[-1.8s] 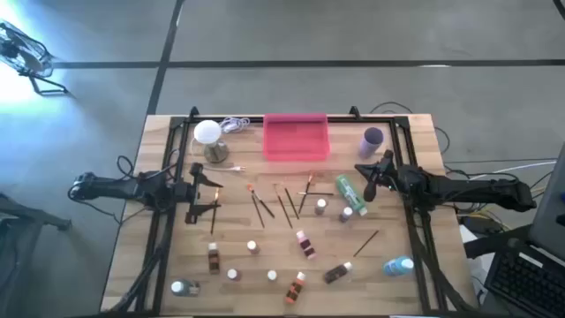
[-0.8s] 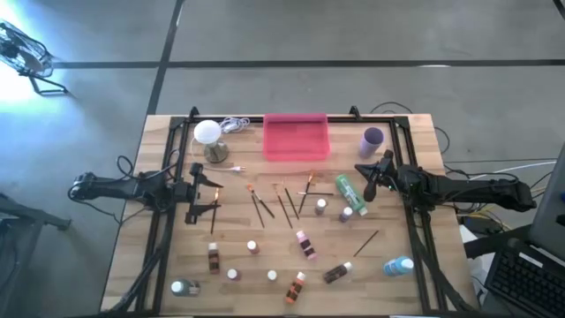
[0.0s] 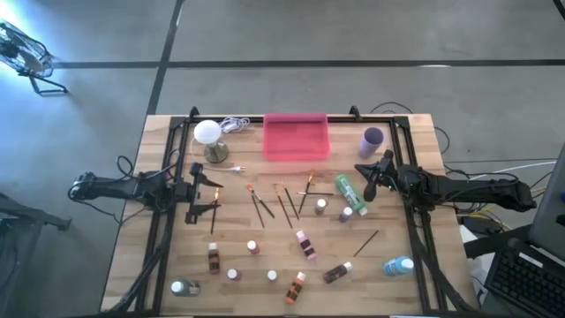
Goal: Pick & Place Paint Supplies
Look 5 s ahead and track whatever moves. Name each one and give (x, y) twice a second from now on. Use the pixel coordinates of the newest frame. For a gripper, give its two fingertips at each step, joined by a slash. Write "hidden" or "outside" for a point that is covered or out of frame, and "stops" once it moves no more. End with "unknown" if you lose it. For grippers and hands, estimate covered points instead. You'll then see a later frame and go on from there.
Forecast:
robot's right gripper: (354, 167)/(354, 167) (354, 167)/(354, 167) (354, 161)/(354, 161) (352, 165)/(352, 165) (356, 160)/(356, 160) (363, 151)/(363, 151) (348, 152)/(348, 152) (342, 158)/(345, 152) (355, 170)/(358, 165) (362, 180)/(364, 177) (366, 194)/(367, 192)

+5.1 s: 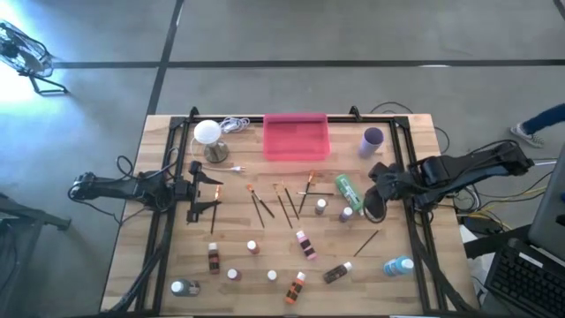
green paint bottle: (350, 194) (350, 194) (350, 194) (350, 194) (350, 194) (350, 194) (349, 194) (349, 193) (349, 182) (341, 159) (332, 131)
robot's right gripper: (366, 196)/(367, 194) (366, 207)/(368, 205) (369, 210)/(373, 207) (363, 210)/(371, 204) (360, 217)/(368, 210) (359, 215)/(367, 210) (361, 212)/(365, 208) (360, 211)/(365, 207) (363, 198)/(367, 194) (356, 176)/(360, 171) (351, 144)/(354, 138)

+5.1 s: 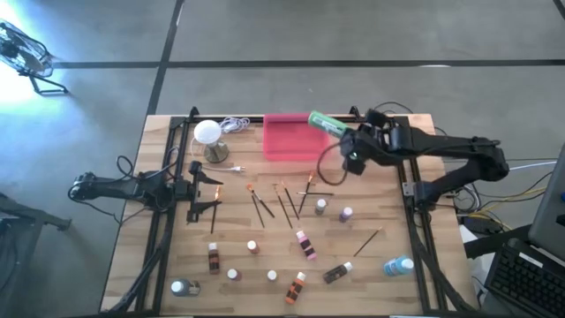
green paint bottle: (330, 125) (320, 123) hidden hidden hidden hidden (313, 120) (313, 119) hidden hidden (315, 117)
robot's right gripper: (350, 138)/(353, 132) (342, 126)/(341, 120) (336, 116)/(333, 110) (336, 120)/(332, 115) (335, 115)/(331, 110) (330, 110)/(326, 105) (331, 110)/(327, 107) (333, 109)/(329, 105) (334, 106)/(330, 102) (336, 107)/(329, 99) (341, 93)/(339, 84)

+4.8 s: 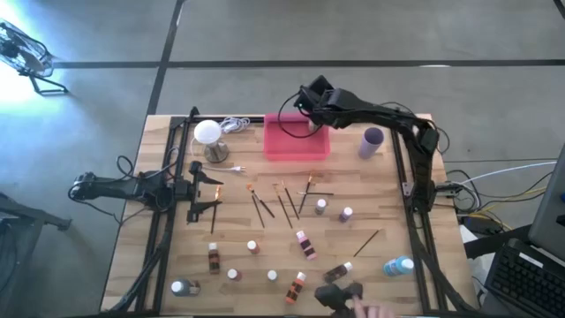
robot's right gripper: (338, 100)/(332, 91) (337, 97)/(340, 91) (345, 83)/(346, 81) (320, 89)/(322, 85) (309, 104)/(311, 99) (305, 116)/(305, 115) (299, 153)/(299, 153) (322, 184)/(322, 184) (352, 203)/(352, 203) (365, 200)/(365, 200) (354, 188)/(354, 188)

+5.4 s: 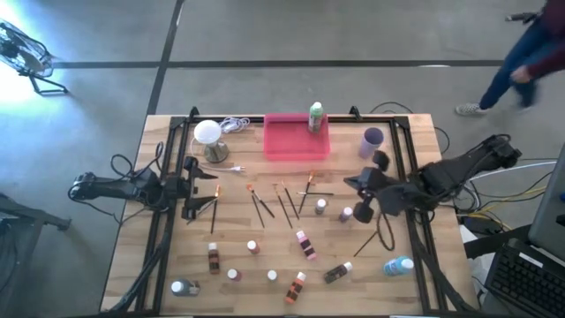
robot's right gripper: (343, 181)/(343, 180) (314, 177)/(316, 171) (298, 181)/(300, 172) (294, 177)/(295, 171) (295, 178)/(297, 171) (296, 182)/(298, 175) (296, 189)/(297, 184) (296, 195)/(296, 190) (296, 199)/(297, 192) (297, 195)/(297, 194) (296, 192)/(296, 192)

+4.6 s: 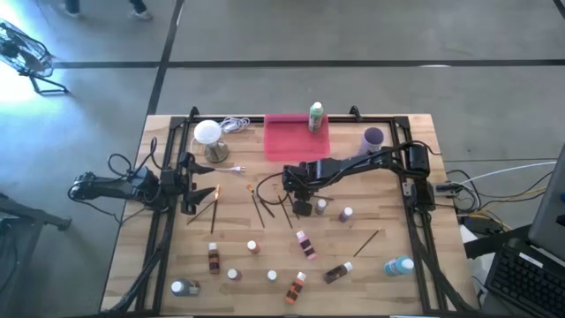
thin black paintbrush: (315, 196) hidden hidden hidden (376, 117) (377, 119) hidden hidden hidden hidden (372, 139)
robot's right gripper: (297, 195)/(297, 194) (295, 190)/(295, 190) (319, 142)/(319, 142) (366, 106)/(366, 106) (377, 106)/(377, 106) (377, 112)/(377, 112) (377, 123)/(377, 123) (374, 126)/(374, 126) (372, 128)/(373, 128) (368, 121)/(375, 120) (367, 94)/(377, 92)

